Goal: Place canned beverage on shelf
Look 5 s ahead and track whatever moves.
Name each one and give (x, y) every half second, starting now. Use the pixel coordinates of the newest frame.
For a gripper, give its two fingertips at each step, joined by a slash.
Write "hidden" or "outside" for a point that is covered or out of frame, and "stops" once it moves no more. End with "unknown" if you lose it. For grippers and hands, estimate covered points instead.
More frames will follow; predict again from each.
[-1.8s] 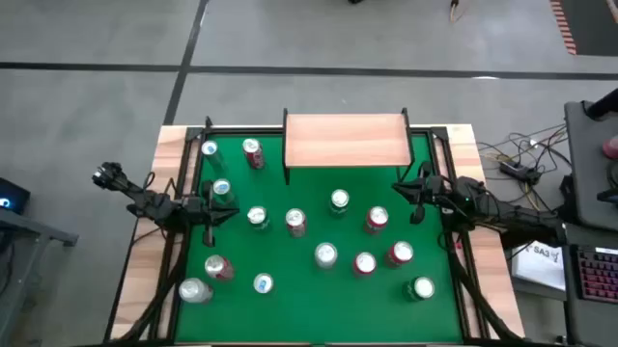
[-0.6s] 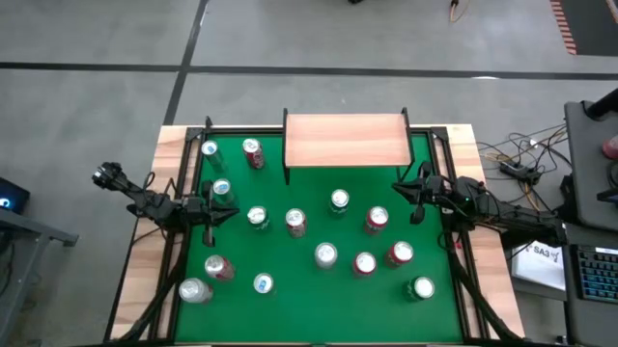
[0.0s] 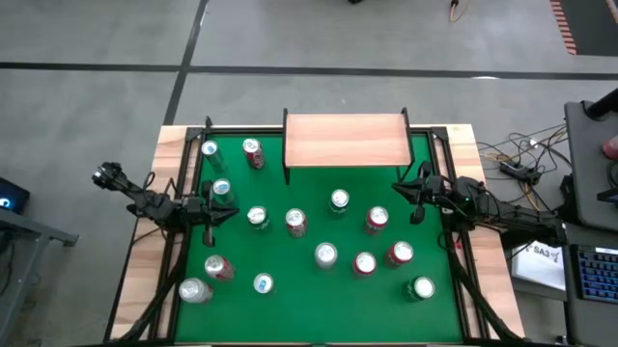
robot's left gripper: (239, 210)/(239, 210) (236, 206)/(236, 206) (225, 209)/(225, 209) (241, 219)/(241, 219) (255, 224)/(255, 224) (253, 227)/(253, 227) (257, 228)/(257, 228) (255, 208)/(258, 224) (254, 200)/(260, 223) (254, 201)/(260, 222) (256, 205)/(261, 225)
robot's right gripper: (388, 188)/(389, 188) (388, 189)/(388, 188) (392, 189)/(392, 188) (381, 187)/(381, 187) (374, 188)/(374, 188) (370, 191)/(370, 190) (366, 194)/(366, 193) (361, 196)/(361, 196) stops

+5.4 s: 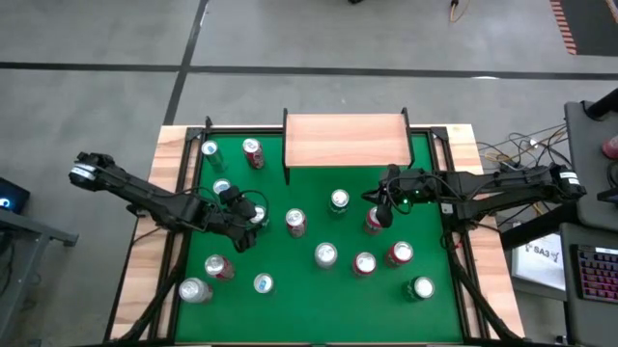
green soda can: (259, 219) (259, 218) (260, 215) (268, 195) (293, 168) (311, 147) (315, 138) stops
robot's left gripper: (257, 207)/(264, 227) (257, 208)/(264, 225) (259, 203)/(265, 221) (267, 180)/(272, 201) (293, 153)/(295, 174) (313, 132)/(312, 152) (320, 122)/(316, 141) stops

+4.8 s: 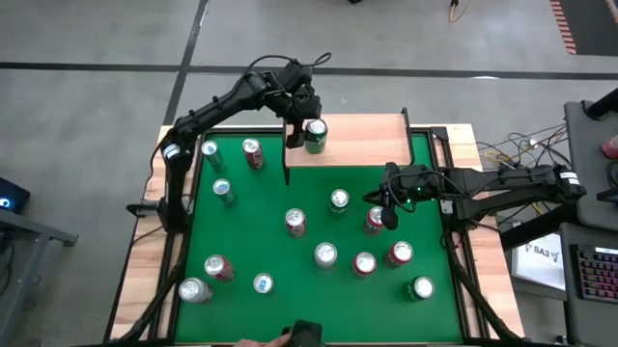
robot's left gripper: (319, 124)/(316, 141) (320, 122)/(317, 140) (320, 121)/(317, 142) (313, 114)/(310, 138) (300, 125)/(294, 148) (282, 139)/(278, 166) (271, 142)/(276, 168) (263, 146)/(269, 169) (265, 146)/(271, 167) (268, 154)/(270, 160) (270, 157)/(270, 157)
robot's right gripper: (362, 199)/(362, 199) (362, 199)/(362, 199) (362, 199)/(362, 199) (362, 199)/(362, 198) (352, 181)/(352, 181) (331, 166)/(331, 166) (330, 156)/(330, 156) (334, 143)/(335, 143) (333, 135)/(333, 135) (332, 137)/(333, 137) (324, 139)/(324, 138)

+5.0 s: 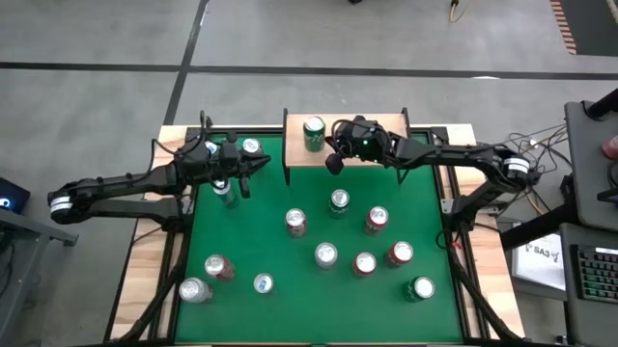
green soda can: (314, 134) (308, 131) (307, 131) (308, 129) (308, 127) (308, 127) (306, 127) (302, 125) stops
robot's right gripper: (324, 139)/(324, 138) (315, 143)/(315, 143) (304, 146)/(304, 146) (303, 137)/(303, 136) (306, 138)/(306, 138) (319, 136)/(319, 136) (317, 132)/(318, 132) (312, 135)/(312, 135) (308, 141)/(308, 141) (301, 138)/(301, 138) (304, 130)/(305, 130)

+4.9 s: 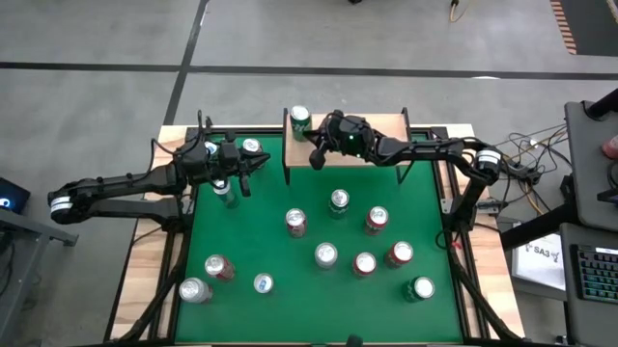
robot's left gripper: (270, 155)/(270, 155) (270, 155)/(270, 155) (270, 155)/(270, 155) (270, 155)/(270, 155) (287, 155)/(287, 155) (308, 148)/(308, 148) (310, 140)/(310, 140) (307, 132)/(307, 132) (304, 125)/(304, 125) (302, 123)/(302, 123) (300, 122)/(300, 122)
robot's right gripper: (303, 132)/(304, 131) (306, 128)/(306, 128) (311, 124)/(311, 124) (313, 125)/(313, 125) (327, 131)/(327, 130) (341, 141)/(341, 141) (345, 143)/(345, 142) stops

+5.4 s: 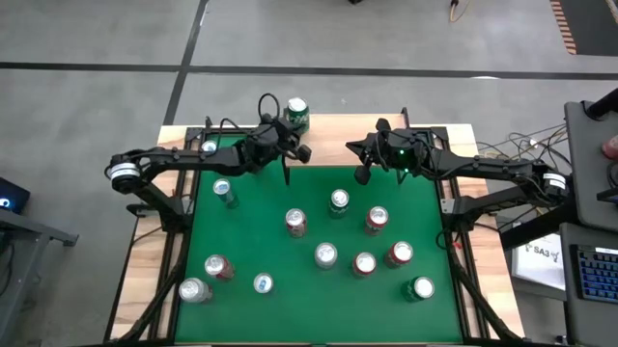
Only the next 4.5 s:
robot's left gripper: (307, 126)/(307, 126) (312, 123)/(312, 123) (309, 117)/(309, 117) (306, 116)/(306, 116) (306, 118)/(306, 118) (300, 141)/(300, 141) (293, 130)/(293, 130) (295, 124)/(295, 124) (297, 124)/(297, 124) (284, 123)/(284, 123)

